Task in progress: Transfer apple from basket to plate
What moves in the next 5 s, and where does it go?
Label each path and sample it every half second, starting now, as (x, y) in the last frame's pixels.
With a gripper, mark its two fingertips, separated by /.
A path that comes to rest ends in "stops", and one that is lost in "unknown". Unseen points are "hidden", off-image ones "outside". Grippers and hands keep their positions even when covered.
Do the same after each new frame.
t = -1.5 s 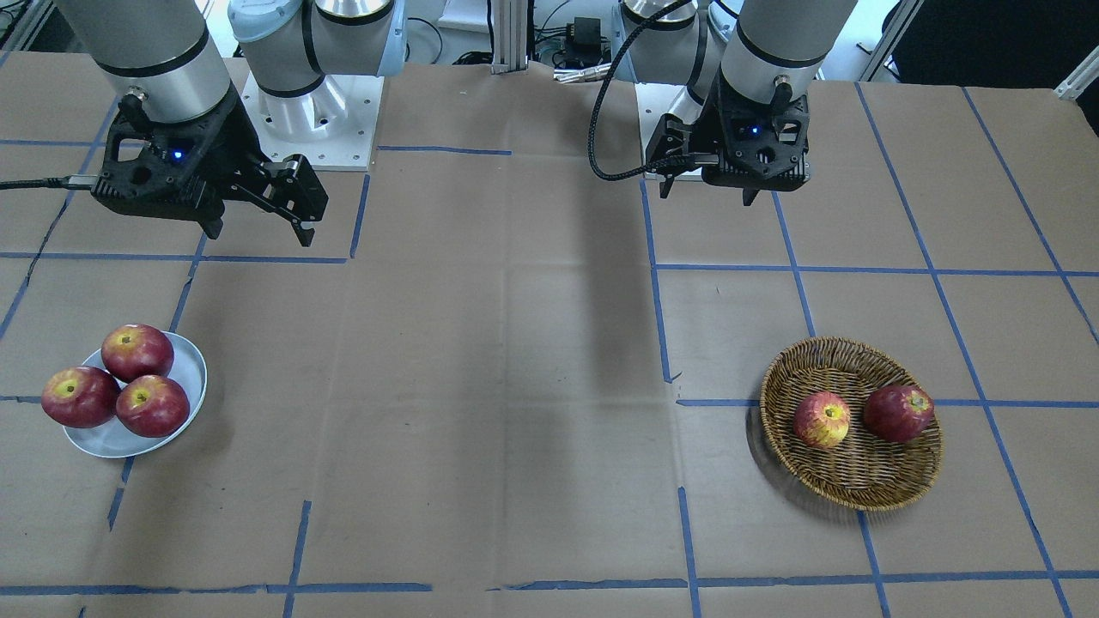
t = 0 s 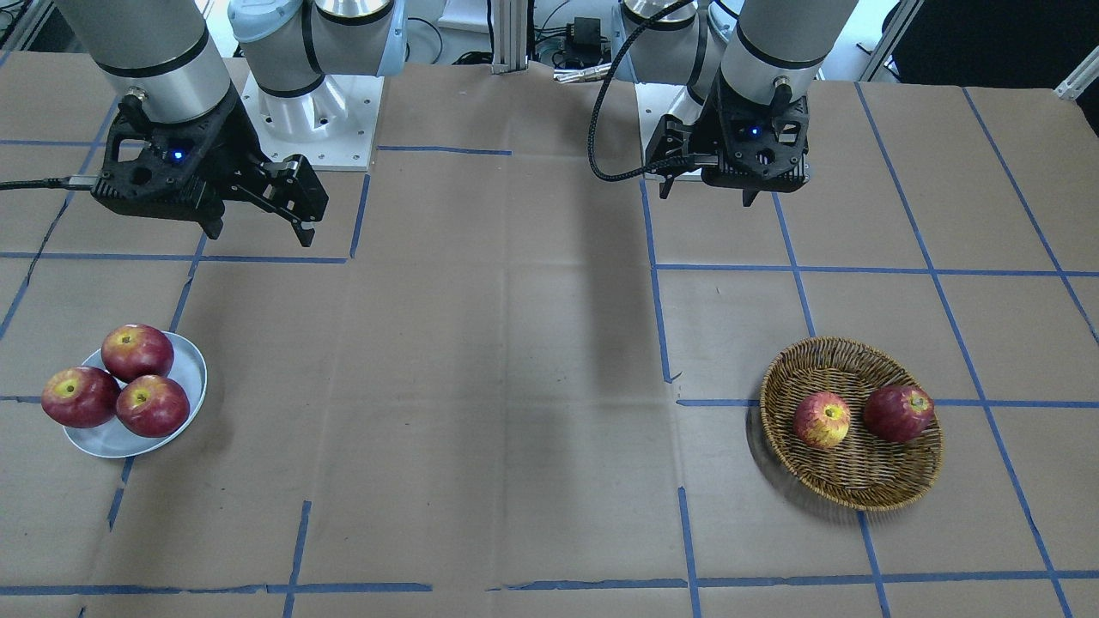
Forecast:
red-yellow apple: (822, 421) (822, 421) (822, 421) (822, 421) (822, 421) (823, 420) (827, 418) (830, 416) (767, 391) (676, 370) (568, 356)
robot's left gripper: (742, 199)/(667, 192) (749, 193)/(674, 186) (813, 206)/(736, 210) (834, 289)/(759, 295) (870, 398)/(796, 398) (870, 428)/(806, 419) (848, 423)/(790, 413) (842, 419)/(804, 414) (795, 387)/(757, 386) (650, 355)/(613, 361) (556, 352)/(522, 361)

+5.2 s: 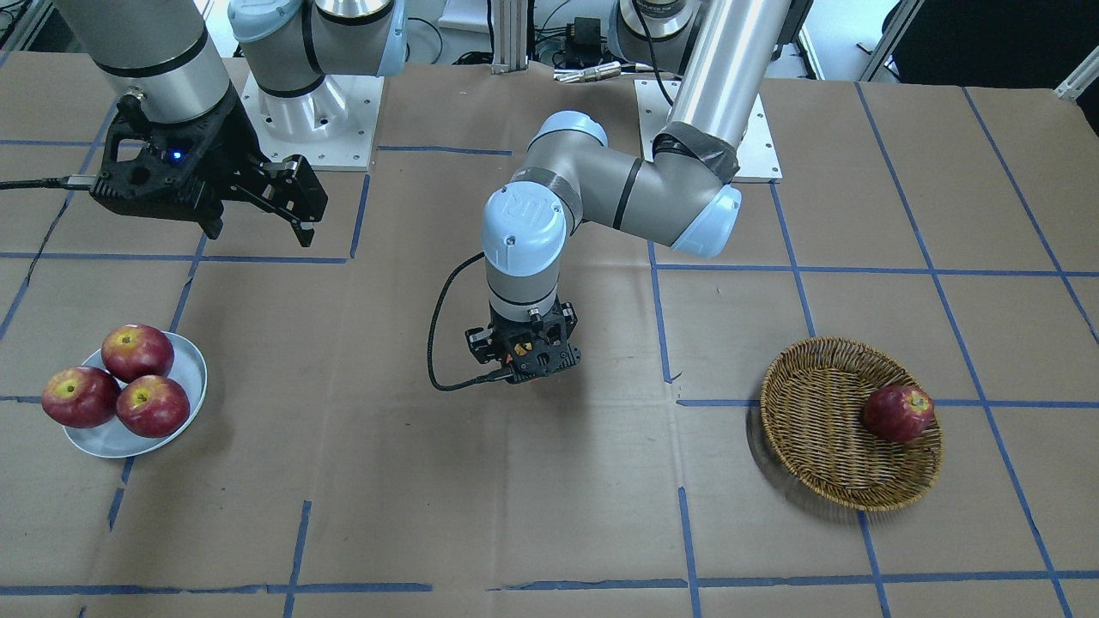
red-yellow apple: (520, 350) (510, 356) (501, 362) (501, 362) (501, 362) (501, 362) (501, 362) (501, 362) (501, 362) (501, 362) (490, 361)
robot's left gripper: (540, 350)/(506, 360) (521, 356)/(488, 365) (522, 356)/(479, 367) (543, 347)/(480, 358) (638, 275)/(567, 280) (715, 177)/(637, 173) (741, 174)/(663, 169) (765, 186)/(688, 179) (757, 190)/(683, 182) stops
robot's right gripper: (306, 239)/(222, 233) (305, 240)/(222, 233) (305, 240)/(221, 233) (304, 239)/(220, 232) (308, 239)/(224, 233) (337, 260)/(254, 251) (452, 322)/(374, 316) (518, 354)/(449, 352) (527, 362)/(465, 362) (532, 367)/(473, 367) (521, 373)/(484, 372)

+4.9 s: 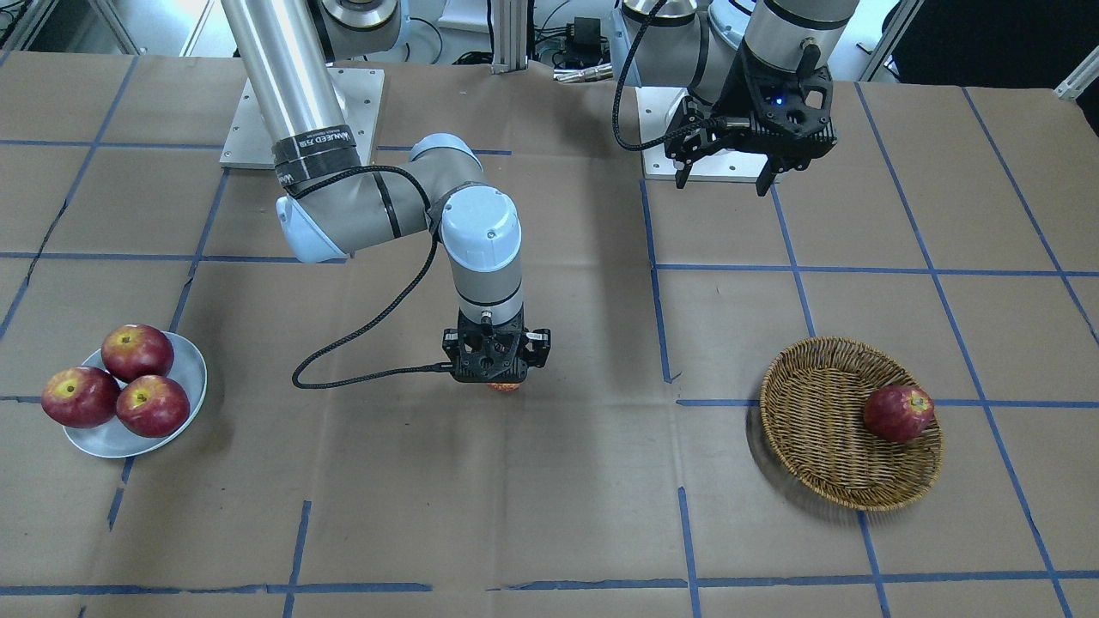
red-yellow apple: (501, 362) (400, 347) (299, 333) (198, 318) (133, 338) (89, 353) (88, 356) (88, 360) (91, 361) stops
robot's right gripper: (523, 372)/(482, 372) (509, 373)/(473, 372) (372, 341)/(330, 341) (175, 322)/(130, 328) (136, 344)/(93, 353) (121, 360)/(81, 368) (120, 362)/(79, 370) (118, 370)/(78, 377) (127, 376)/(78, 385) (128, 368)/(52, 381) (137, 337)/(49, 351)

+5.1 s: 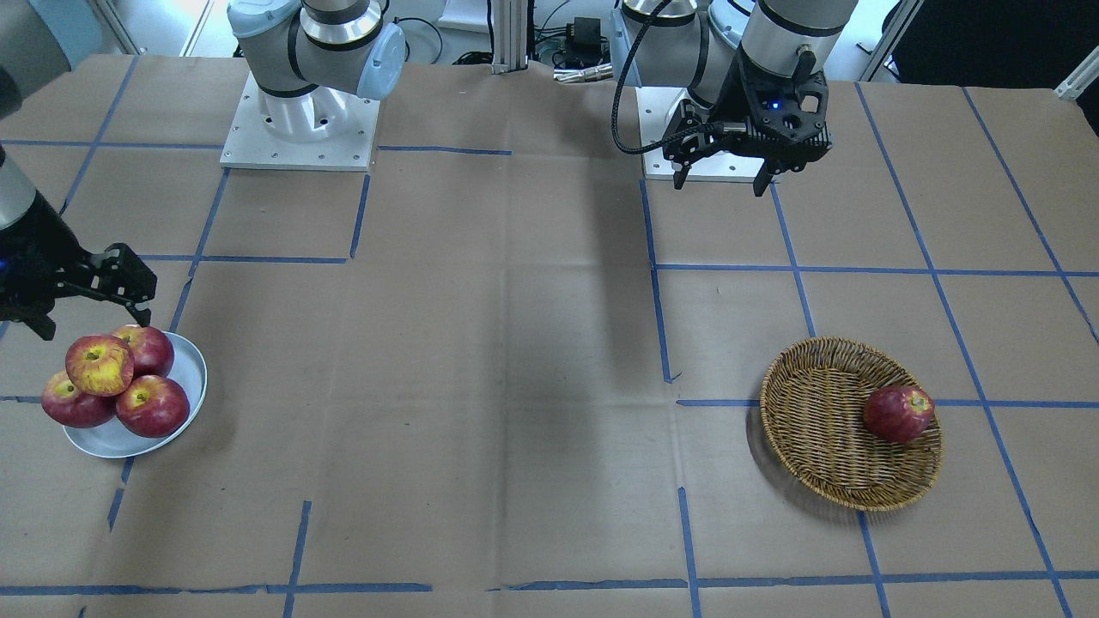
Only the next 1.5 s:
robot's right gripper: (145, 325)/(56, 337) (247, 241)/(160, 244) (295, 214)/(210, 212) (294, 209)/(207, 207)

